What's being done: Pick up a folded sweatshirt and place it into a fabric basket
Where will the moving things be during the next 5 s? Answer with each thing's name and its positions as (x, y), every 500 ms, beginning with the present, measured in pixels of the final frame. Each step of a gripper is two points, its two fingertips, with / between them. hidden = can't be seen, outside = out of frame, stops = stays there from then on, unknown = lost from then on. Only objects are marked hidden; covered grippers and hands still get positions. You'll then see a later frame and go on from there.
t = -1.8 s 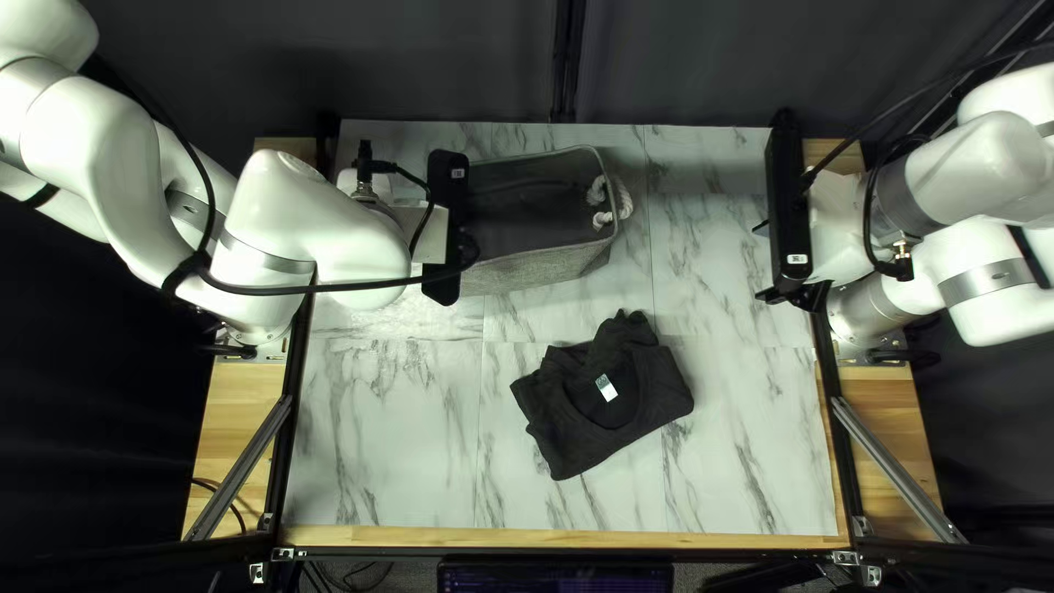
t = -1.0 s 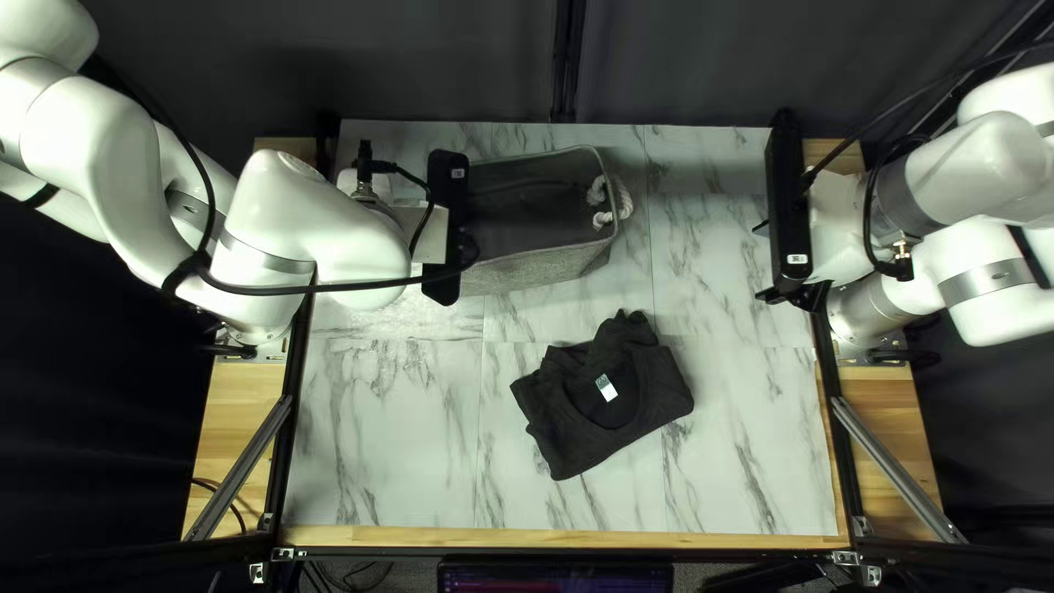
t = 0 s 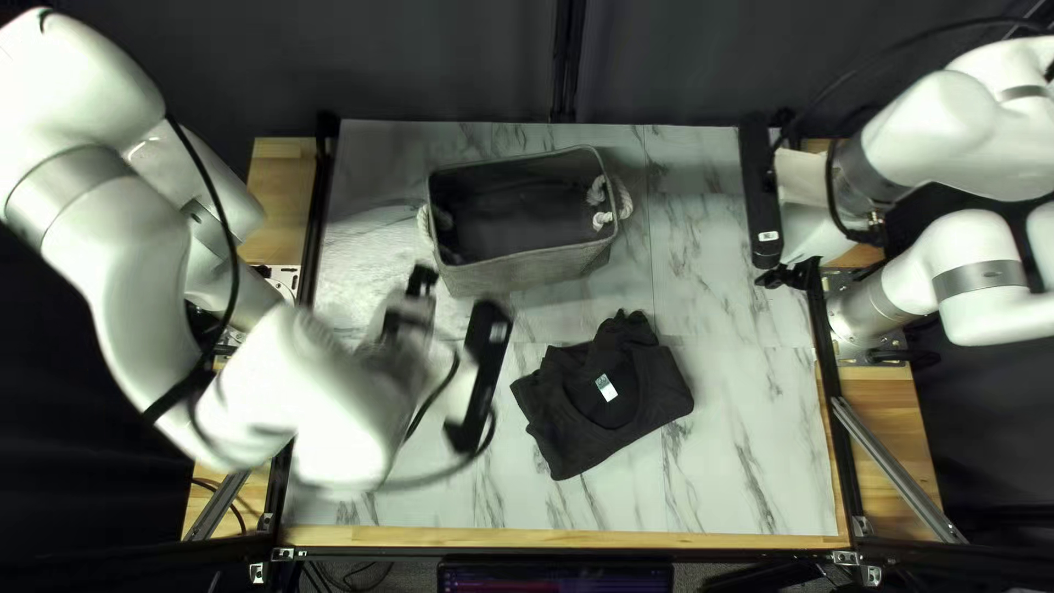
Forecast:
left gripper: (427, 270)/(402, 341) (433, 304)/(406, 370) (463, 356)/(434, 410) (501, 405)/(471, 448) (497, 402)/(469, 445) (508, 402)/(482, 445) (512, 402)/(485, 445) (516, 403)/(490, 445) (529, 415)/(502, 452) (549, 445)/(524, 466) (560, 449)/(540, 463)
right gripper: (751, 226)/(754, 283) (746, 239)/(752, 292) (732, 263)/(736, 311) (706, 292)/(708, 334) (683, 283)/(692, 338) (679, 294)/(682, 339) (676, 296)/(679, 338) stops

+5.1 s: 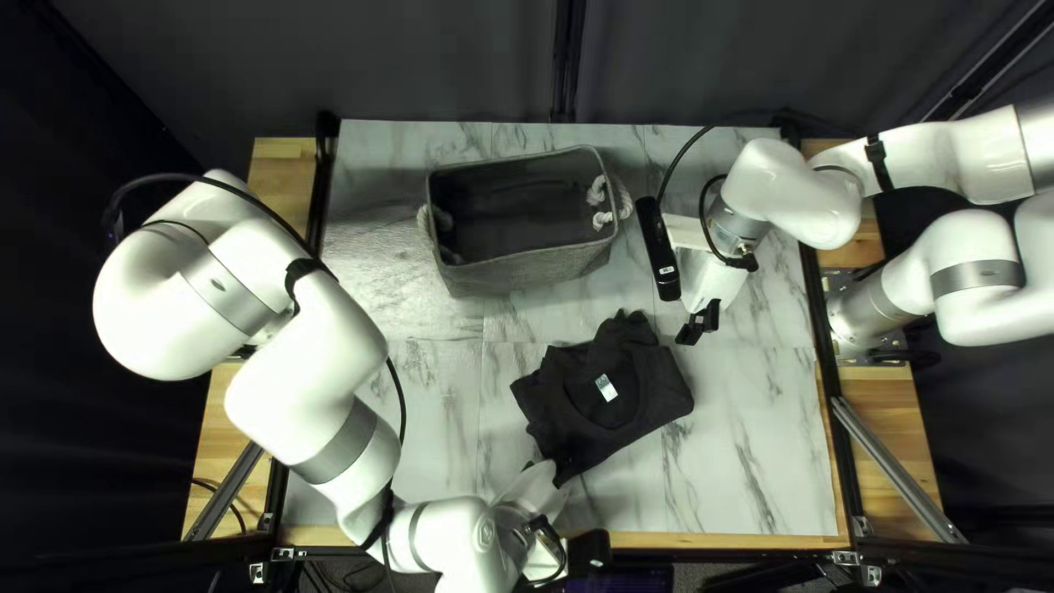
left gripper: (563, 448)/(543, 461) (566, 429)/(552, 449) (565, 410)/(550, 434) (566, 406)/(553, 428) (562, 412)/(556, 423) (559, 418)/(556, 424) stops
right gripper: (672, 303)/(675, 343) (665, 306)/(668, 346) (660, 308)/(663, 347) (659, 308)/(662, 348) (659, 308)/(662, 348) (656, 310)/(660, 350) (645, 317)/(650, 355) (637, 327)/(642, 361) (637, 332)/(643, 366) stops

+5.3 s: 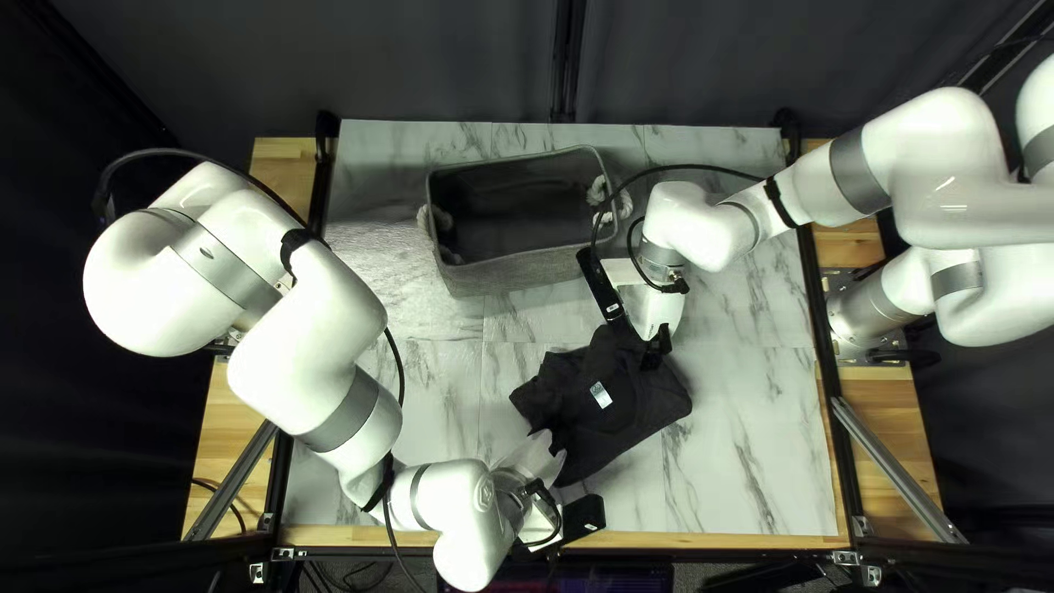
black folded sweatshirt: (601, 400) (603, 402) (608, 402) (609, 384) (603, 353) (582, 294) (560, 246) (537, 207) (529, 194) stops
left gripper: (560, 425)/(557, 430) (564, 426)/(560, 431) (570, 425)/(567, 430) (572, 406)/(568, 411) (566, 372)/(563, 377) (544, 311)/(540, 315) (519, 255)/(516, 260) (493, 204)/(491, 209) (486, 177)/(485, 182) (483, 174)/(482, 179) (483, 184)/(481, 189)
right gripper: (637, 343)/(641, 367) (639, 357)/(642, 363) (647, 353)/(649, 358) (654, 335)/(655, 340) (652, 306)/(654, 311) (632, 241)/(633, 246) (609, 190)/(611, 195) (586, 151)/(588, 156) (575, 139)/(577, 144) (573, 141)/(575, 146) (571, 153)/(573, 158)

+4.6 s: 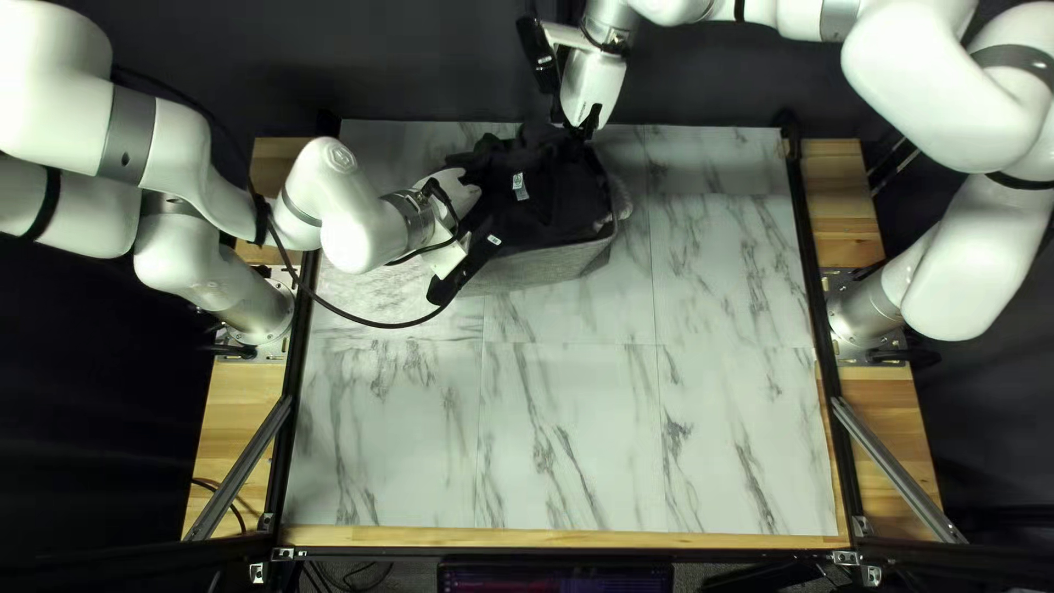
black folded sweatshirt: (527, 194) (526, 201) (522, 208) (513, 211) stops
left gripper: (483, 175)/(481, 180) (483, 186)/(481, 191) (481, 194)/(478, 203) (479, 175)/(463, 220) (468, 178)/(448, 234) (475, 168)/(455, 227) (486, 167)/(464, 226) (502, 175)/(475, 230) (510, 185)/(481, 236) (524, 181)/(488, 229) (546, 171)/(501, 217)
right gripper: (573, 142)/(575, 147) (571, 156)/(573, 161) (570, 166)/(573, 175) (556, 154)/(581, 171) (583, 155)/(601, 184) (625, 165)/(643, 211) (658, 183)/(679, 239) (682, 208)/(708, 270) (691, 223)/(720, 286) (695, 224)/(724, 287) (708, 222)/(736, 285)

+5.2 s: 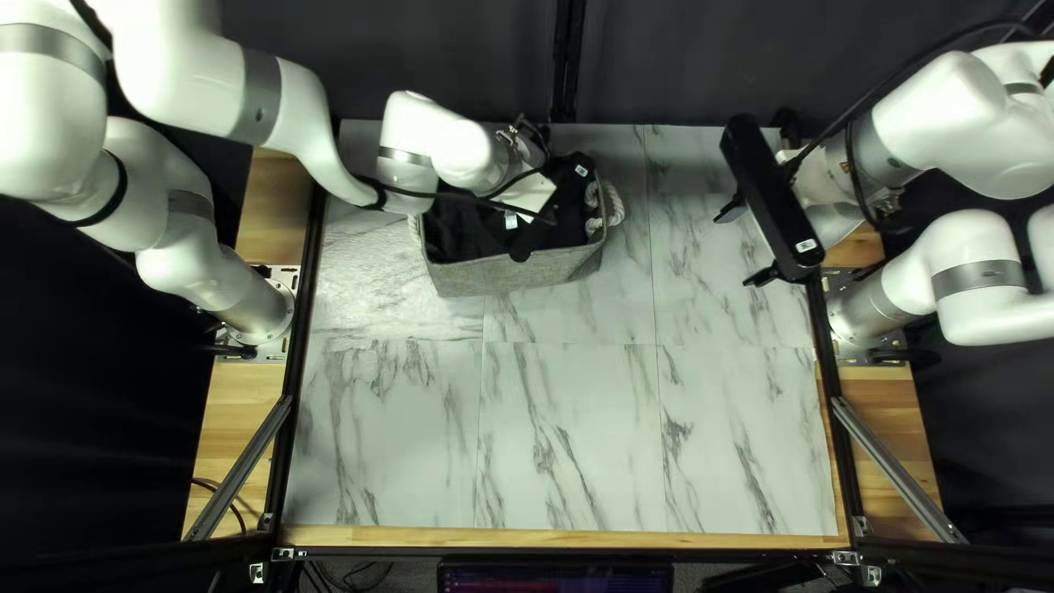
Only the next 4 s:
left gripper: (555, 171)/(507, 214) (569, 184)/(528, 232) (552, 163)/(507, 214) (477, 212)/(436, 274) (404, 206)/(371, 279) (330, 198)/(305, 281) (298, 196)/(275, 283) stops
right gripper: (715, 221)/(743, 283) (708, 222)/(736, 286) (707, 224)/(735, 287) (710, 222)/(735, 285) (743, 214)/(758, 280) (777, 206)/(782, 276) (793, 203)/(793, 273) stops

